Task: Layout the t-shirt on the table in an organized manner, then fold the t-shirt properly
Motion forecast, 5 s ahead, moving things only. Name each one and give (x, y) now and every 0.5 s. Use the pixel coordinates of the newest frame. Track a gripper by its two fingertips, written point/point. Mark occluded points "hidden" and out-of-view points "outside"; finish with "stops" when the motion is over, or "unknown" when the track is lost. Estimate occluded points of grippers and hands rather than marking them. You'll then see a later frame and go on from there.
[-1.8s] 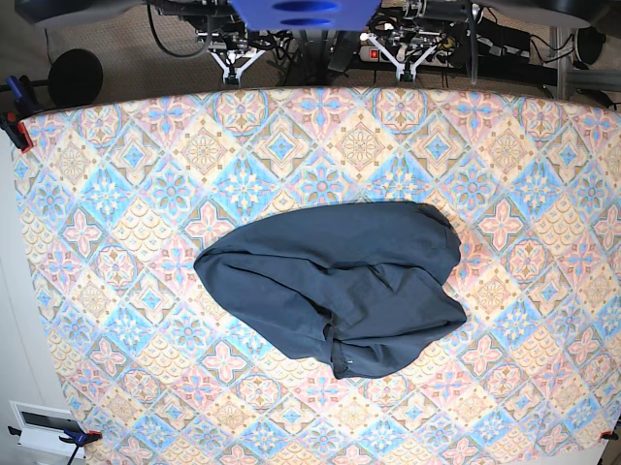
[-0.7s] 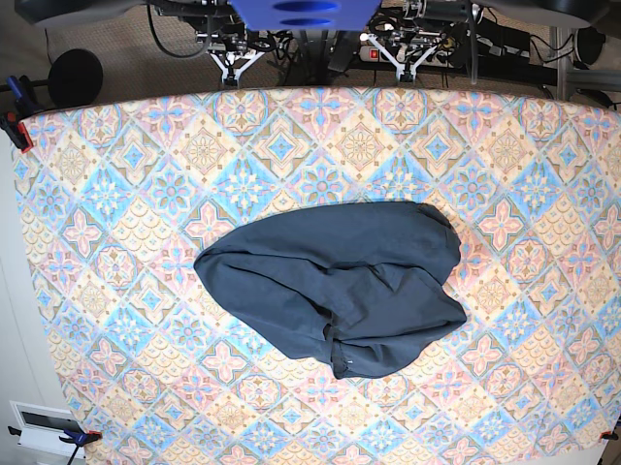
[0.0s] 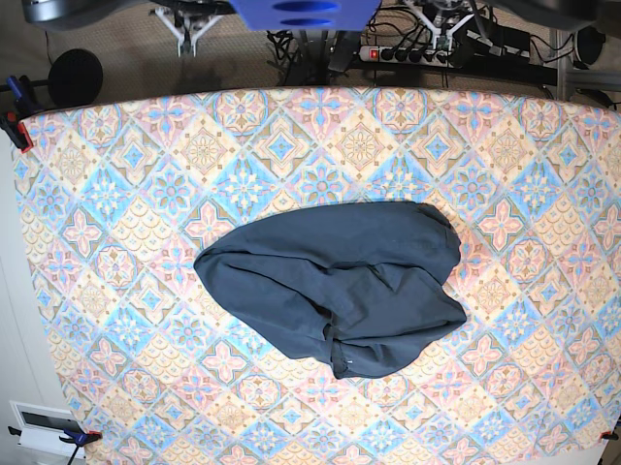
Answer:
dark blue t-shirt: (343, 281) (343, 281) (343, 281) (343, 281) (343, 281) (343, 281) (342, 281) (342, 281) (342, 281) (339, 286) (332, 312)
robot's left gripper: (435, 16)/(434, 16) (454, 24)/(453, 24) (450, 67)/(449, 67) (464, 168)/(463, 167) (477, 241)/(446, 243) (415, 250)/(414, 250) (420, 249)/(420, 249) (462, 236)/(426, 238) (433, 232)/(402, 231) (399, 270)/(396, 270) (344, 401)/(340, 400)
robot's right gripper: (200, 13)/(200, 13) (174, 13)/(173, 13) (140, 63)/(140, 63) (213, 90)/(213, 90) (253, 128)/(245, 130) (253, 133)/(245, 135) (247, 141)/(239, 143) (247, 142)/(239, 144) (249, 142)/(240, 144) (247, 142)/(238, 144) (222, 147)/(214, 148)

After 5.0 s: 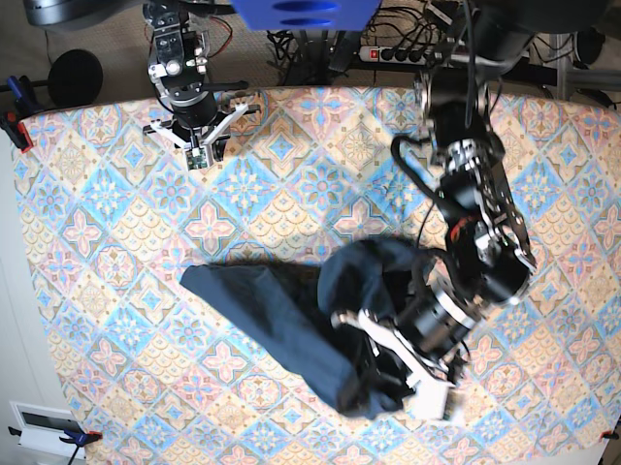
dark blue t-shirt: (332, 312) (349, 302) (366, 291) (383, 281) (383, 281) (383, 281) (383, 281) (383, 281) (383, 281) (366, 274) (349, 268)
robot's left gripper: (344, 401)/(340, 400) (471, 407)/(467, 408) (518, 264)/(488, 277) (531, 248)/(505, 265) (532, 246)/(506, 263) (531, 246)/(504, 263) (530, 246)/(503, 262) (529, 245)/(502, 262) (526, 236)/(499, 252) stops
robot's right gripper: (222, 147)/(214, 148) (225, 160)/(216, 161) (277, 168)/(257, 176) (304, 201)/(284, 212) (306, 188)/(288, 200) (321, 189)/(311, 198) (252, 239)/(251, 239) (289, 178)/(276, 192) (316, 179)/(292, 206) (311, 177)/(292, 197) (259, 240)/(258, 241)

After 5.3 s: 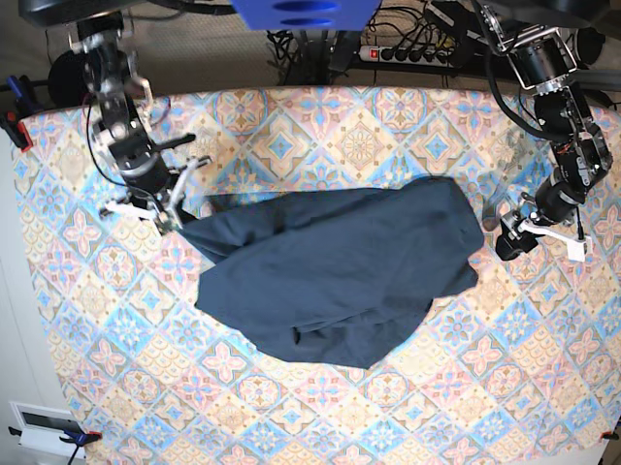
dark blue t-shirt: (339, 264) (276, 245) (270, 244) (294, 259) (359, 295) (399, 304) (408, 294) (363, 275) (307, 270) (304, 265) (304, 264)
robot's left gripper: (526, 237)/(499, 254) (504, 256)/(474, 269) (408, 251)/(374, 246) (411, 284)/(409, 283) (520, 346)/(519, 346) (604, 343)/(603, 344) (611, 308)/(611, 309) (508, 232)/(507, 232) (351, 170)/(343, 165) (439, 248)/(413, 241) (428, 290)/(400, 294)
robot's right gripper: (172, 215)/(171, 216) (111, 189)/(110, 189) (126, 194)/(125, 194) (123, 215)/(122, 215) (125, 263)/(124, 263) (129, 288)/(128, 288) (139, 317)/(138, 317) (146, 408)/(145, 408) (132, 410)/(107, 413) (170, 251)/(141, 263) (202, 207)/(173, 217)

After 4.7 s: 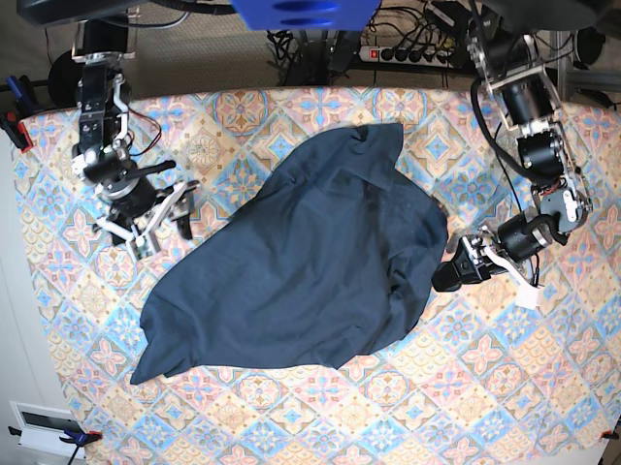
dark blue t-shirt: (304, 264) (304, 264) (304, 264) (307, 264) (310, 264) (323, 262) (351, 258) (378, 254) (389, 252) stops
robot's left gripper: (458, 279)/(436, 281) (411, 279)/(382, 280) (473, 311)/(472, 311) (439, 279)/(411, 280) (406, 262)/(400, 262) (520, 303)/(519, 304) (582, 265)/(581, 266) (587, 260)/(586, 261) stops
robot's right gripper: (188, 226)/(158, 237) (204, 208)/(174, 218) (205, 206)/(176, 216) (228, 198)/(199, 211) (227, 198)/(199, 211) (266, 179)/(239, 197) (306, 172)/(281, 188) (302, 207)/(277, 216) (305, 196)/(280, 202) (320, 196)/(297, 201) (298, 196)/(296, 196)

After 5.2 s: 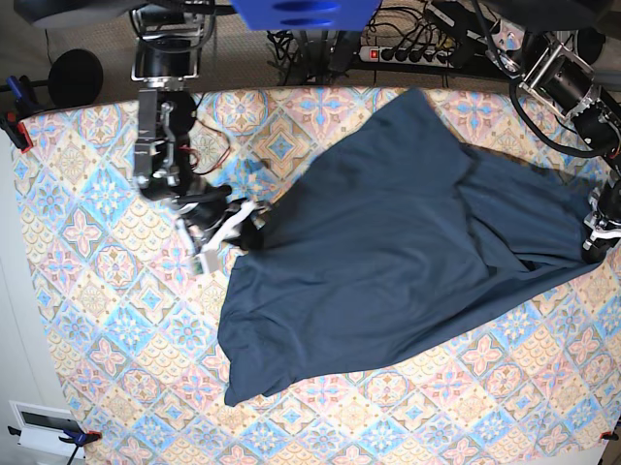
dark blue t-shirt: (386, 251) (330, 262) (278, 261) (318, 289) (308, 398) (263, 377) (316, 306) (317, 295) (317, 291) stops
robot's left gripper: (587, 261)/(587, 262) (541, 228)/(541, 229) (492, 223)/(491, 223) (521, 356)/(520, 356) outside (519, 393)/(518, 393) (499, 234)/(498, 234) (501, 218)/(490, 220) (502, 236)/(488, 239) stops
robot's right gripper: (259, 235)/(257, 235) (140, 266)/(138, 266) (57, 288)/(56, 287) (48, 303)/(47, 303) (35, 419)/(34, 419) (71, 384)/(70, 384) (106, 291)/(104, 291) (122, 282)/(98, 294) (150, 198)/(126, 213) (168, 186)/(147, 188) (186, 186)/(165, 188)

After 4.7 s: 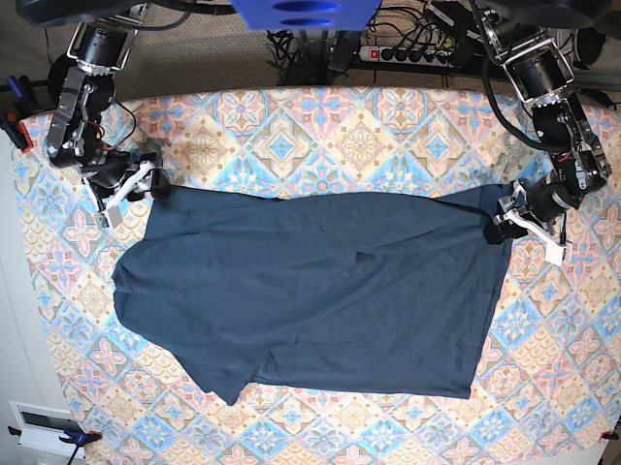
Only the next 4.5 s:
dark blue t-shirt: (315, 291) (314, 288) (309, 282) (301, 272) stops
robot's left gripper: (500, 234)/(486, 238) (500, 234)/(486, 237) (500, 234)/(487, 237) (496, 199)/(481, 201) (459, 194)/(436, 191) (436, 214)/(416, 214) (488, 246)/(487, 246) (511, 235)/(495, 239) (514, 185)/(487, 184) (455, 161)/(432, 156)
robot's right gripper: (168, 183)/(147, 186) (187, 185)/(176, 186) (130, 204)/(128, 204) (105, 199)/(103, 199) stops

